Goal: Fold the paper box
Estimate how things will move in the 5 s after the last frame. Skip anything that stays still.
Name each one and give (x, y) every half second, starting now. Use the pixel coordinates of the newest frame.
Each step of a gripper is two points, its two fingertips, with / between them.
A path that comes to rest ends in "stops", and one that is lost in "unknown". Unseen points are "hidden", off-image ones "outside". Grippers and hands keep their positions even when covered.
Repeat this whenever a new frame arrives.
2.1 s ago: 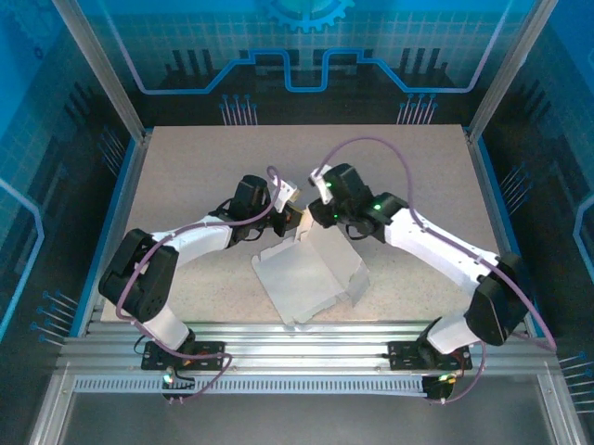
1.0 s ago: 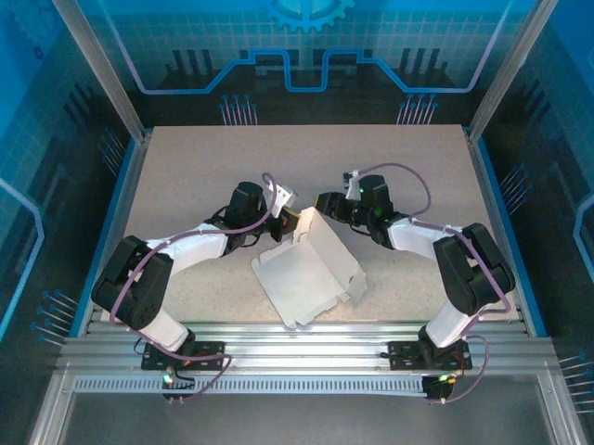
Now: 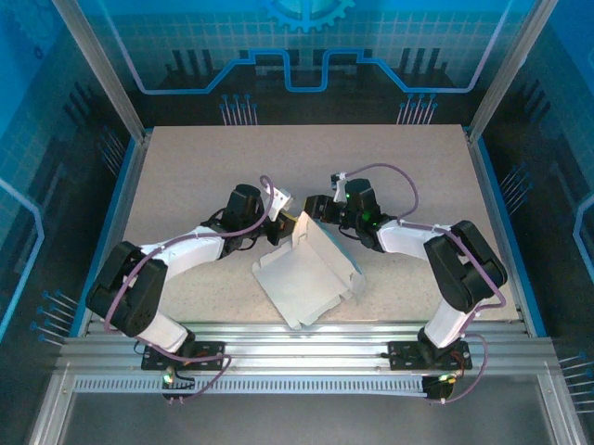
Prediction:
robot's left gripper: (296, 222)/(296, 223) (292, 221)/(294, 222) (292, 227)/(293, 228) (293, 228)/(293, 228) (293, 229)/(294, 229) (293, 229)/(294, 230) (289, 226)/(293, 229) (280, 227)/(287, 232) (295, 231)/(302, 237) (301, 229)/(305, 233) (305, 226)/(307, 228)

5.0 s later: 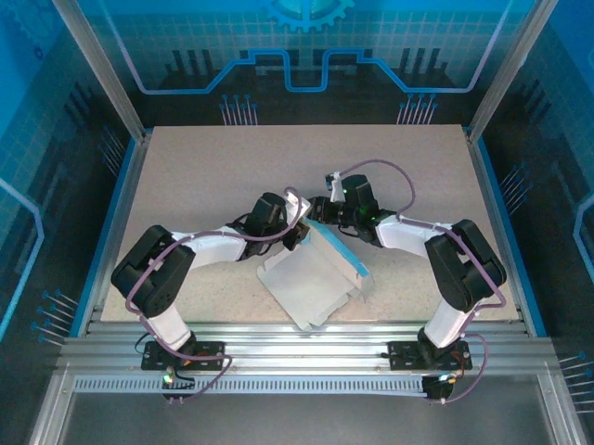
blue and white paper box: (315, 273) (311, 264) (308, 254) (303, 251) (303, 251) (303, 251) (304, 251) (304, 251) (306, 250) stops
robot's left gripper: (305, 226)/(307, 227) (304, 224)/(306, 226) (278, 217)/(281, 218) (257, 225)/(265, 226) (275, 255)/(286, 258) (285, 277)/(295, 281) (291, 281)/(300, 285) (296, 282)/(305, 285) (299, 281)/(309, 284) stops
robot's right gripper: (302, 208)/(309, 209) (304, 207)/(312, 209) (328, 192)/(340, 192) (347, 212)/(360, 211) (340, 214)/(354, 215) (335, 211)/(347, 213) (335, 211)/(345, 214) (333, 214)/(340, 216) (337, 210)/(345, 213) (358, 212)/(367, 214) (352, 205)/(363, 204)

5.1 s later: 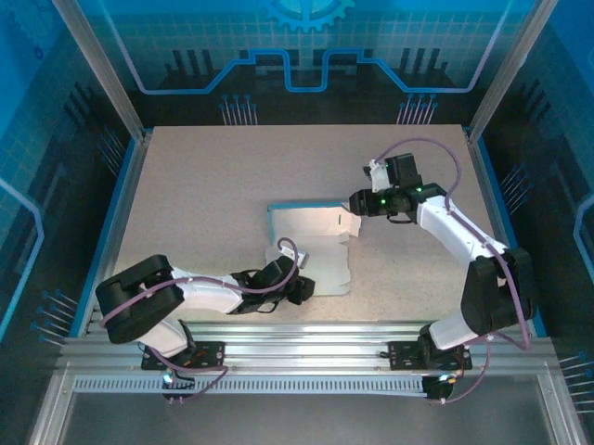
blue and white paper box: (310, 248) (310, 248) (309, 248) (309, 248) (303, 254) (295, 263) (291, 267) (290, 269) (290, 269) (286, 268) (284, 268)
robot's left gripper: (302, 280)/(311, 284) (302, 281)/(311, 284) (303, 280)/(312, 284) (304, 280)/(313, 283) (305, 275)/(313, 278) (292, 220)/(302, 223) (285, 212)/(299, 213) (286, 206)/(300, 207) stops
robot's right gripper: (352, 205)/(363, 204) (351, 210)/(358, 209) (348, 215)/(349, 214) (343, 218)/(344, 217) (341, 223)/(342, 223) (321, 221)/(321, 220) (305, 222)/(305, 221) (304, 223)/(305, 222) (303, 224)/(304, 223) (300, 223)/(306, 218) (319, 218)/(331, 210)

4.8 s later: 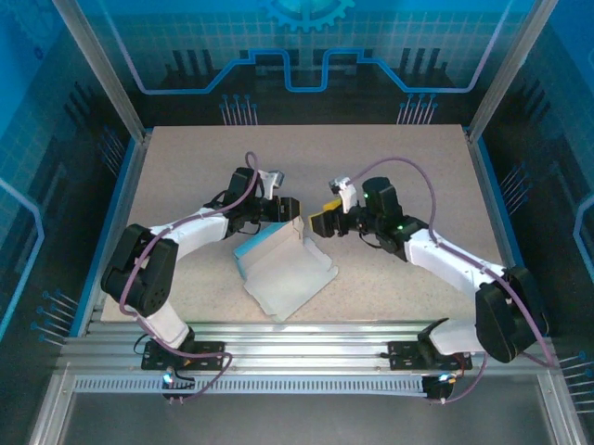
robot's left gripper: (287, 208)/(299, 208) (288, 208)/(300, 208) (289, 208)/(300, 209) (292, 209)/(301, 209) (290, 209)/(299, 209) (289, 209)/(297, 208) (290, 210)/(299, 210) (282, 197)/(298, 201) (276, 199)/(293, 208) (287, 210)/(301, 217) (286, 217)/(297, 223)
robot's right gripper: (310, 219)/(324, 209) (316, 227)/(326, 220) (299, 232)/(306, 225) (292, 228)/(298, 223) (290, 222)/(292, 220) (292, 219)/(294, 218) (292, 228)/(298, 223) (301, 246)/(313, 237) (316, 253)/(336, 243) (328, 258)/(347, 253) (331, 262)/(350, 258)

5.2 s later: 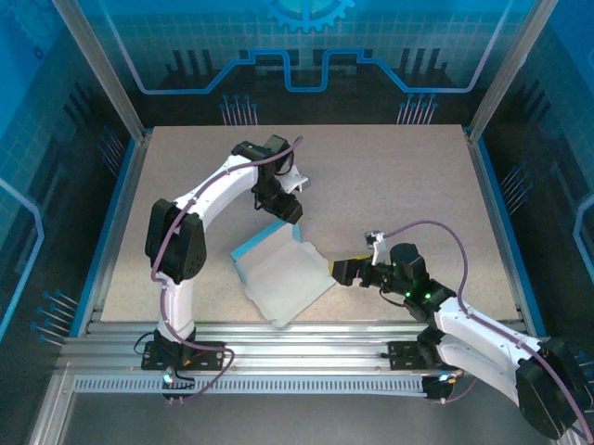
blue and white paper box: (282, 271) (284, 269) (285, 267) (286, 265) (285, 253) (292, 243) (297, 256) (301, 261) (302, 264) stops
robot's left gripper: (287, 218)/(295, 222) (264, 217)/(273, 216) (256, 227)/(264, 223) (254, 227)/(263, 222) (252, 220)/(262, 214) (260, 184)/(273, 186) (283, 200)/(292, 208) (292, 209)/(297, 215) (296, 213)/(296, 214) (284, 216)/(285, 217) (271, 226)/(272, 227)
robot's right gripper: (331, 264)/(350, 260) (337, 250)/(355, 251) (333, 261)/(348, 263) (322, 267)/(333, 269) (322, 256)/(323, 256) (325, 223)/(326, 223) (329, 235)/(329, 235) (332, 235)/(332, 235) (332, 235)/(334, 233) (351, 228)/(367, 223) (349, 246)/(361, 244)

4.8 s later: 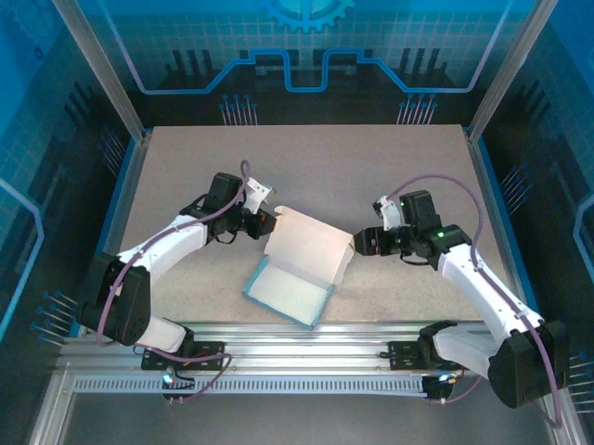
blue and white paper box: (300, 267) (296, 268) (297, 268) (304, 250) (307, 243) (308, 247) (305, 256) (302, 265) (302, 269) (303, 274) (303, 280)
robot's left gripper: (275, 222)/(276, 223) (269, 227)/(270, 227) (265, 230)/(265, 230) (267, 219)/(268, 219) (273, 213)/(274, 213) (273, 220)/(276, 221) (269, 232)/(273, 234) (265, 241)/(269, 243) (265, 248)/(269, 251) (265, 258)/(269, 261) (263, 265)/(267, 267)
robot's right gripper: (354, 242)/(369, 240) (338, 250)/(347, 247) (342, 249)/(343, 249) (345, 228)/(345, 228) (346, 224)/(346, 224) (346, 226)/(347, 226) (342, 237)/(343, 236) (340, 246)/(341, 246) (338, 250)/(339, 249) (340, 262)/(341, 261) (337, 272)/(339, 271)

